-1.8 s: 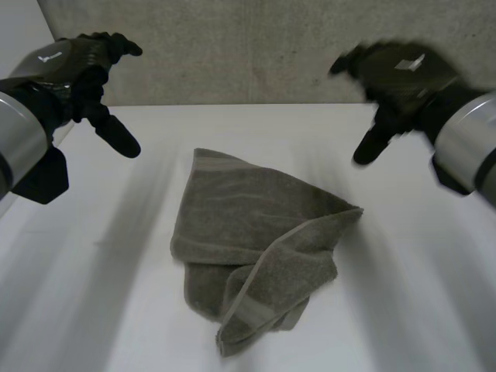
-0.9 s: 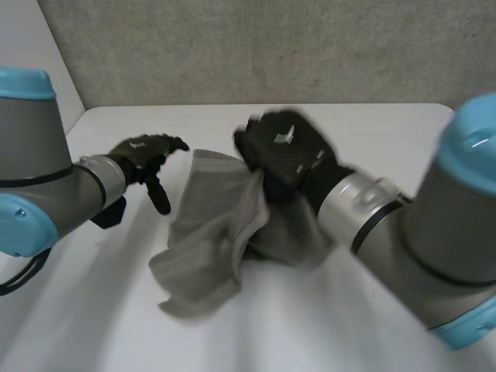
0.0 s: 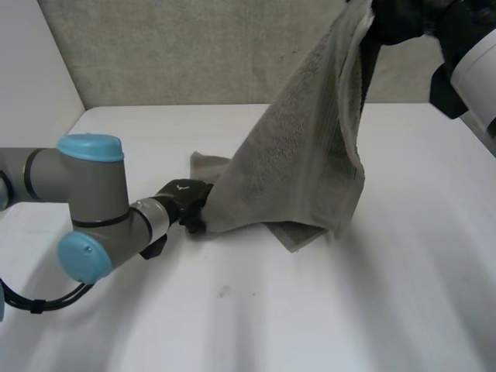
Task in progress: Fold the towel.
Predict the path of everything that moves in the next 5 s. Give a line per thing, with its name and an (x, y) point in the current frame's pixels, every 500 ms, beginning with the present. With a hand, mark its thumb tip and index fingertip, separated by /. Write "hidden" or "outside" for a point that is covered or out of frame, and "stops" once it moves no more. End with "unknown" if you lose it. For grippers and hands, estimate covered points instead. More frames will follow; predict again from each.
gray towel: (295, 151) (301, 185) (301, 212) (279, 216) (269, 213) (279, 207) (289, 204) (296, 203) (303, 202) (265, 212) (258, 179)
left robot hand: (201, 229)/(212, 208) (214, 236)/(225, 213) (213, 239)/(223, 211) (162, 227)/(172, 181) (145, 231)/(157, 180) (175, 231)/(189, 172) (202, 231)/(214, 176) (219, 235)/(228, 196) (235, 239)/(241, 216) (178, 210)/(184, 195) (175, 159)/(183, 144)
right robot hand: (371, 33)/(359, 13) (391, 97)/(375, 65) (385, 160)/(367, 114) (300, 222)/(279, 155) (248, 240)/(233, 199) (275, 196)/(264, 172) (304, 170)/(294, 146) (315, 167)/(306, 144) (325, 163)/(317, 141) (329, 203)/(317, 184) (328, 120)/(318, 106)

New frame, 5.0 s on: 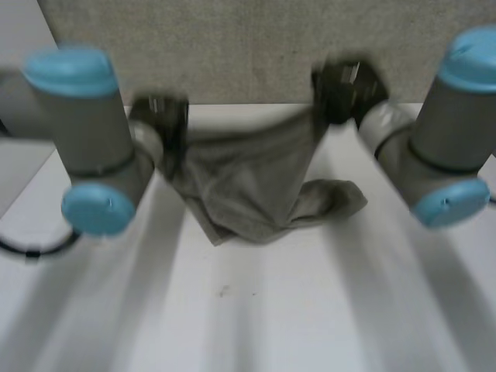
gray towel: (257, 178) (270, 193) (278, 194) (273, 176) (259, 157) (257, 186) (272, 188) (278, 191) (281, 197) (285, 203) (286, 206)
left robot hand: (175, 157)/(183, 141) (179, 230)/(188, 212) (168, 197)/(177, 180) (179, 117)/(190, 99) (180, 86)/(190, 67) (147, 141)/(155, 125) (157, 144)/(165, 129) (153, 155)/(161, 140) (143, 172)/(151, 157) (133, 189)/(140, 174) (132, 195)/(139, 180)
right robot hand: (328, 117)/(318, 102) (330, 201)/(319, 186) (351, 239)/(340, 191) (312, 248)/(315, 178) (309, 214)/(325, 168) (370, 190)/(365, 167) (369, 156)/(361, 140) (369, 178)/(362, 152) (372, 216)/(366, 176) (376, 254)/(370, 201) (376, 272)/(369, 220)

